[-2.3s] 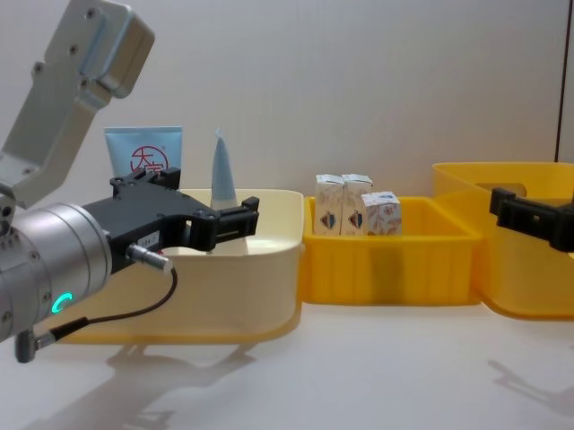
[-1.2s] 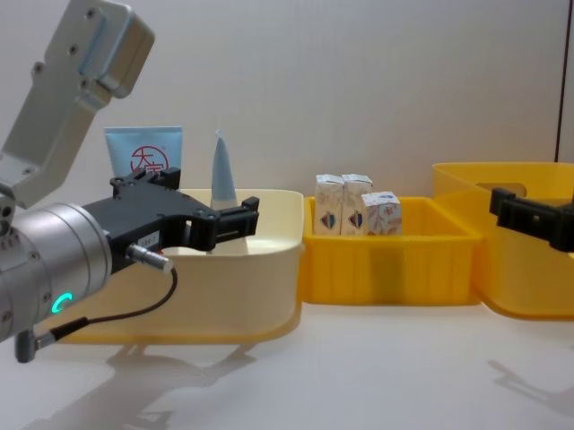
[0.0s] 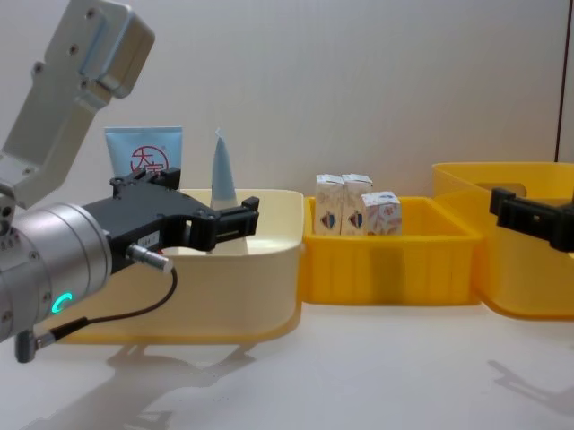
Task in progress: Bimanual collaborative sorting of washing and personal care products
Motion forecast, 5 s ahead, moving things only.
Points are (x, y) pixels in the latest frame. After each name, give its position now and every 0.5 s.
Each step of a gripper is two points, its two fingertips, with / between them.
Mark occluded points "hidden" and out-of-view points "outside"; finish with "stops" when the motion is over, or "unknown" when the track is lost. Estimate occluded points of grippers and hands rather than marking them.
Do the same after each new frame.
right gripper: (495, 202)/(572, 197) (495, 202)/(572, 197) (495, 202)/(572, 197) (495, 202)/(572, 197) (494, 205)/(572, 200) (490, 215)/(572, 208) (496, 222)/(572, 215) (540, 218)/(572, 213) (516, 187)/(572, 185) (469, 154)/(537, 150) (414, 178)/(473, 167)

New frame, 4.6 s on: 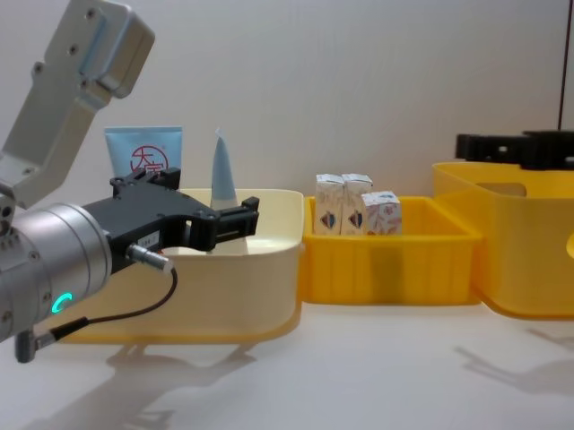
white soap box with pink pattern: (382, 239) (382, 239) (382, 239) (382, 239) (382, 239) (382, 239) (376, 239) (371, 239) (374, 227) (395, 165) (450, 132)
right gripper: (460, 147)/(530, 142) (403, 185)/(458, 173) (357, 189)/(408, 175) (348, 195)/(403, 180) (340, 200)/(397, 185) (331, 206)/(392, 190) (330, 209)/(386, 195) (337, 208)/(375, 199) (345, 195)/(374, 188) (367, 127)/(396, 122) (424, 92)/(454, 87)

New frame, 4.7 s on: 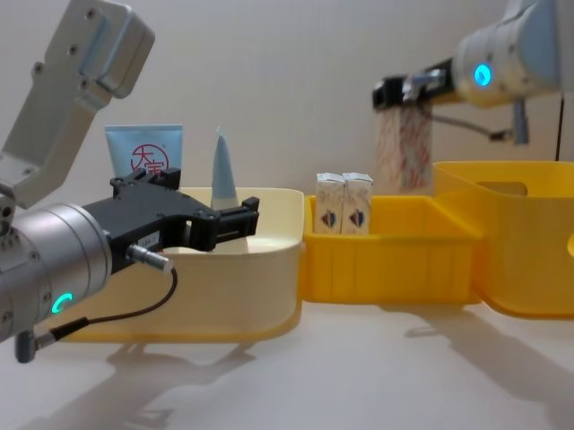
white soap box with pink pattern: (404, 138) (480, 129) (556, 119) (570, 203) (572, 229) (572, 242) stops
left gripper: (175, 178)/(254, 215) (175, 178)/(254, 215) (175, 178)/(254, 215) (175, 178)/(254, 215) (176, 151)/(252, 193) (177, 116)/(249, 165) (178, 143)/(245, 183) (174, 168)/(244, 191) (166, 197)/(233, 208) (172, 209)/(240, 216) (182, 206)/(250, 213)
right gripper: (377, 97)/(405, 92) (456, 88)/(486, 84) (535, 80)/(567, 76) (544, 143)/(572, 142) (547, 165)/(572, 163) (549, 176)/(572, 174) stops

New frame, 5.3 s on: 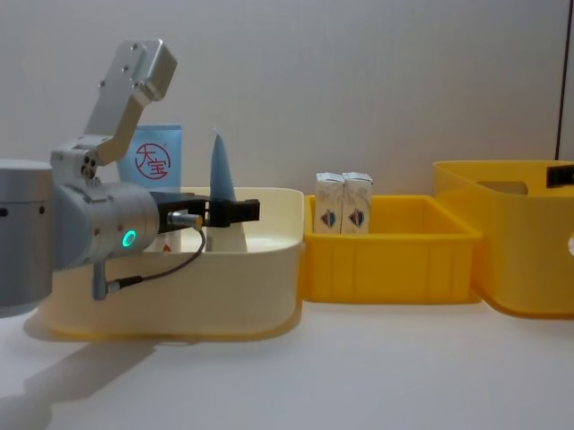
blue and white facial cleanser tube: (225, 216) (228, 215) (222, 214) (219, 213) (219, 213) (231, 167) (245, 108) (251, 49) (254, 38) (261, 54) (279, 56)
left gripper: (187, 202)/(255, 210) (195, 196)/(259, 203) (201, 196)/(247, 200) (207, 196)/(241, 199) (208, 196)/(240, 199) (219, 153)/(252, 153) (233, 99)/(266, 96) (236, 35)/(269, 31) (238, 23)/(271, 17) (246, 39)/(278, 34) (264, 41)/(297, 39)
right gripper: (550, 176)/(572, 174) (550, 176)/(572, 174) (550, 176)/(572, 174) (550, 176)/(572, 174) (550, 176)/(572, 174) (550, 176)/(572, 174) (550, 176)/(572, 174) (541, 173)/(572, 170) (507, 149)/(558, 143) (457, 117)/(511, 112) (413, 120)/(467, 115)

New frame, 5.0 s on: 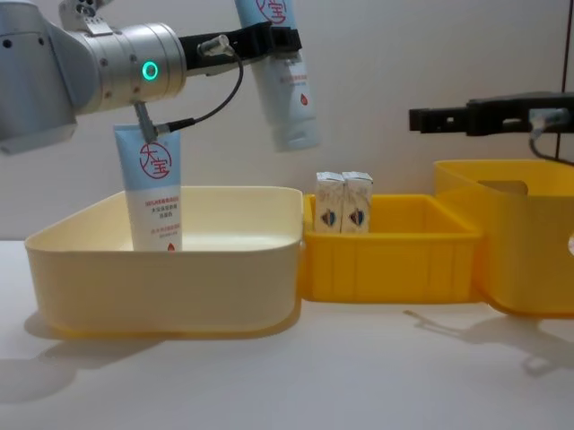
blue and white facial cleanser tube: (279, 56) (301, 35) (319, 28) (318, 34) (316, 40) (314, 42) (313, 43) (313, 42) (313, 42) (353, 30) (464, 2)
left gripper: (264, 41)/(297, 39) (288, 18)/(322, 13) (310, 10)/(344, 4) (309, 17)/(343, 11) (309, 24)/(342, 19) (308, 26)/(341, 21) (306, 26)/(341, 21) (304, 27)/(344, 21) (297, 27)/(352, 21) (284, 29)/(361, 19) (284, 29)/(361, 19)
right gripper: (413, 120)/(467, 115) (340, 146)/(396, 134) (295, 146)/(354, 133) (280, 135)/(338, 125) (266, 125)/(322, 117) (264, 120)/(307, 116) (265, 118)/(296, 116) (265, 117)/(295, 115) (265, 116)/(295, 115) (307, 106)/(338, 104) (413, 70)/(444, 69)

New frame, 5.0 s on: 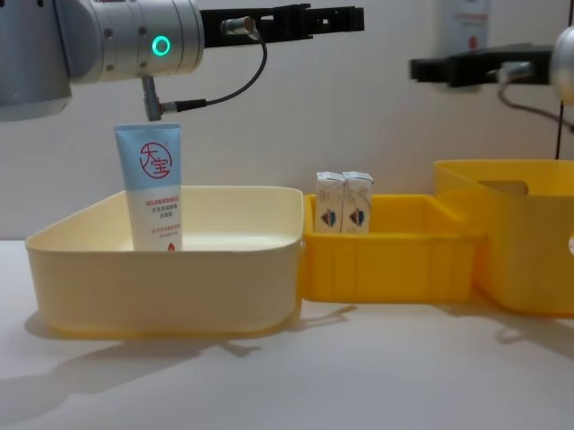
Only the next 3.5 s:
blue and white facial cleanser tube: (464, 2) hidden hidden hidden (572, 30) (549, 130) hidden hidden
right gripper: (413, 70)/(444, 69) (499, 41)/(525, 42) (554, 36)/(572, 37) (563, 66)/(572, 67) (570, 97)/(572, 97) (566, 118)/(572, 111) (564, 122)/(572, 112) (564, 124)/(572, 114)

